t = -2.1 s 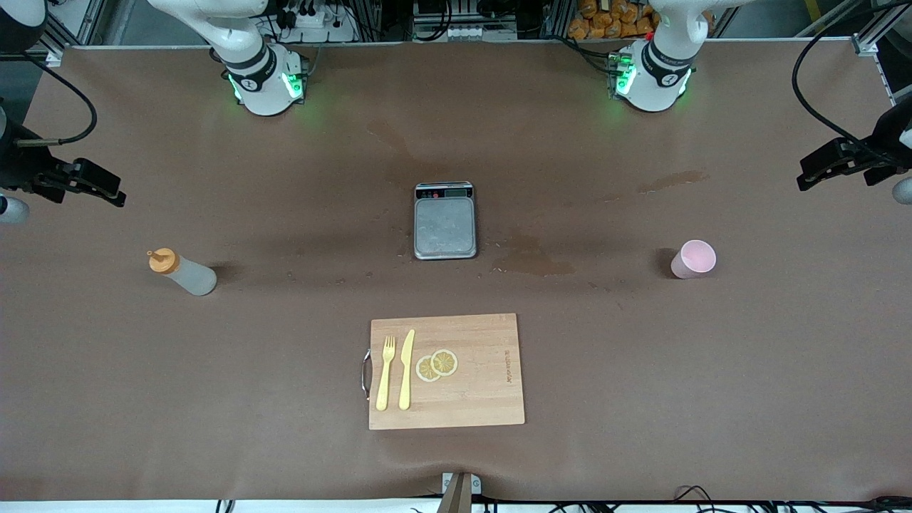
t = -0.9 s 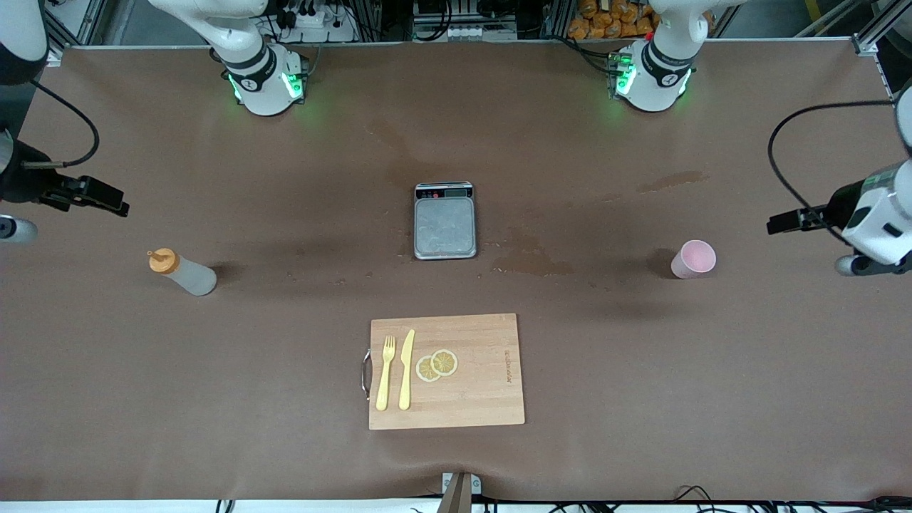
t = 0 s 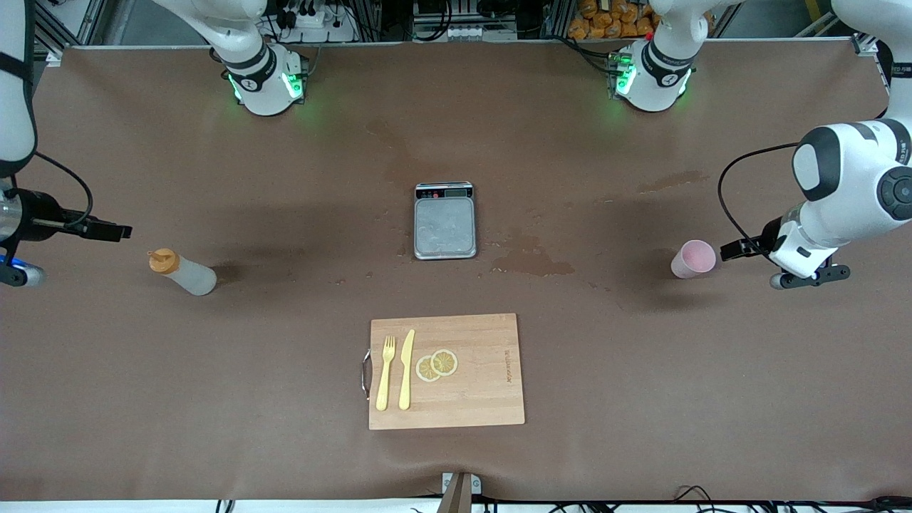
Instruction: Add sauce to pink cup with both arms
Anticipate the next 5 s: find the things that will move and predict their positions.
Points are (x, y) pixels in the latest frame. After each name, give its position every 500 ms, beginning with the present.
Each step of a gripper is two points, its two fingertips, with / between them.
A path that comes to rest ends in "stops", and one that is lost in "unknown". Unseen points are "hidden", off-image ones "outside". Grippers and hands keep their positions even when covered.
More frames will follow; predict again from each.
pink cup: (693, 259) (693, 259) (693, 259) (693, 259) (689, 260) (674, 261) (604, 248) (526, 233) (478, 227) (451, 225) (442, 228)
robot's left gripper: (725, 257)/(764, 250) (713, 262)/(750, 256) (705, 261)/(739, 255) (706, 258)/(723, 255) (703, 258)/(704, 258) (694, 259)/(695, 259) (613, 247)/(615, 247) (540, 229)/(541, 229) (487, 216)/(488, 216) (465, 220)/(466, 219) (456, 221)/(457, 220)
robot's right gripper: (85, 219)/(128, 232) (96, 221)/(121, 246) (110, 233)/(122, 266) (134, 245)/(138, 281) (151, 252)/(155, 287) (160, 255)/(159, 291) (169, 259)/(167, 295) (178, 259)/(177, 294) (189, 260)/(189, 295) (193, 259)/(194, 294) (197, 258)/(199, 290)

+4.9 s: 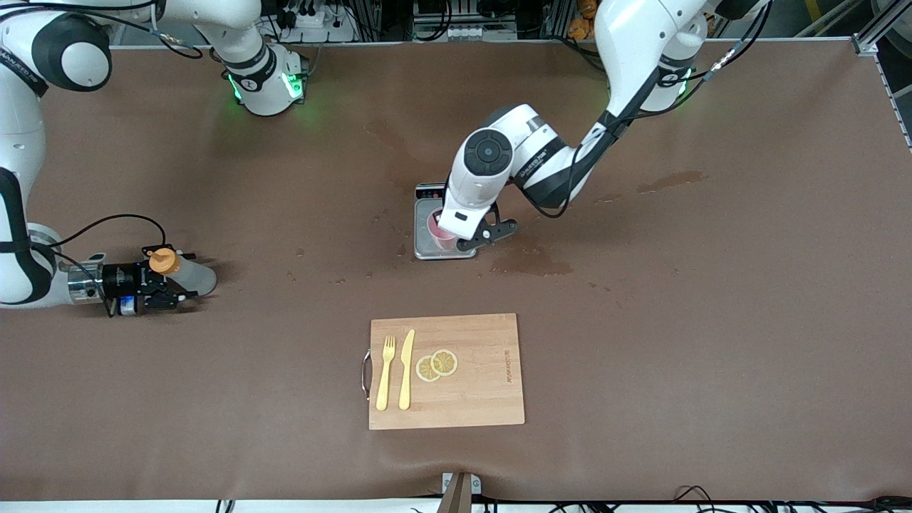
sauce bottle with orange cap: (185, 274) (185, 274) (185, 274) (190, 279) (196, 284) (214, 283) (251, 273) (287, 264) (325, 255) (359, 245) (370, 233)
robot's left gripper: (457, 221)/(458, 220) (450, 221)/(451, 221) (447, 221)/(449, 220) (442, 232)/(467, 219) (460, 225)/(497, 205) (572, 258)/(617, 241) (676, 260)/(730, 254) (738, 251)/(796, 247) (766, 242)/(826, 237) (784, 239)/(845, 235) (778, 236)/(839, 233)
robot's right gripper: (196, 257)/(198, 291) (200, 261)/(202, 287) (200, 264)/(202, 285) (203, 269)/(205, 288) (209, 273)/(212, 294) (231, 270)/(237, 293) (260, 261)/(268, 283) (296, 249)/(302, 272) (331, 242)/(334, 264) (350, 229)/(351, 251) (360, 216)/(360, 237)

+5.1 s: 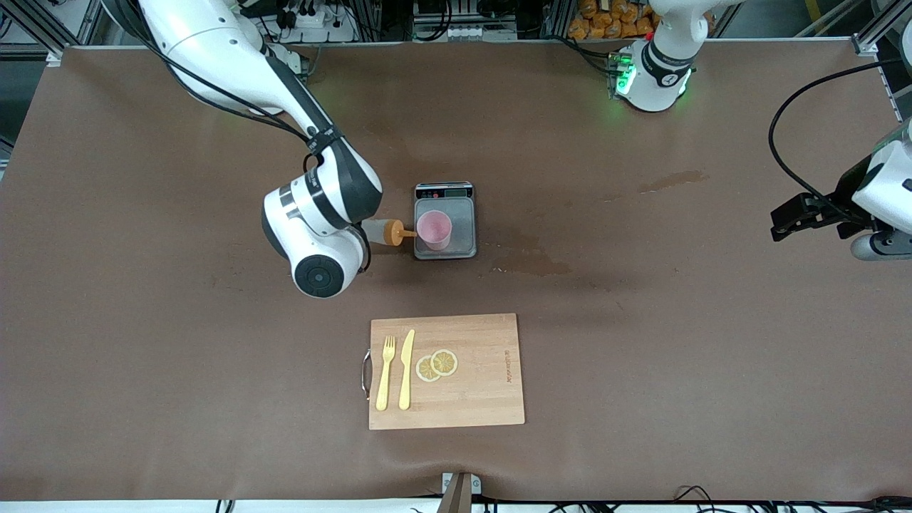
sauce bottle with orange cap: (372, 231) (372, 228) (371, 225) (371, 222) (370, 219) (369, 219) (367, 221) (361, 228) (344, 242) (282, 246) (201, 245)
robot's left gripper: (777, 236)/(838, 233) (778, 236)/(839, 233) (780, 226)/(840, 222) (777, 207)/(835, 202) (769, 196)/(827, 191) (771, 194)/(828, 189) (773, 193)/(830, 188) (777, 189)/(835, 184) stops
robot's right gripper: (359, 215)/(358, 236) (357, 208)/(355, 230) (353, 197)/(350, 218) (354, 196)/(350, 217) (349, 188)/(344, 209) (342, 184)/(337, 205) (340, 187)/(335, 208) (341, 199)/(336, 220) (335, 219)/(336, 241) (265, 235)/(276, 258) (205, 236)/(219, 256)

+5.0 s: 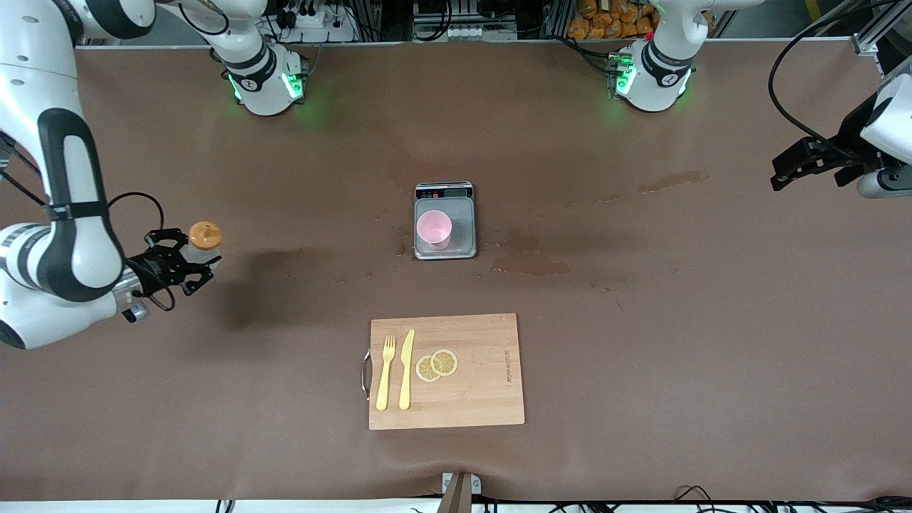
robot's right gripper: (205, 236)/(220, 256) (203, 235)/(217, 252) (219, 236)/(231, 253) (214, 236)/(226, 254) (210, 235)/(224, 257) (182, 239)/(200, 268) (161, 239)/(181, 269) (163, 229)/(199, 253) (139, 229)/(179, 254) (123, 219)/(166, 239) (112, 193)/(159, 209)

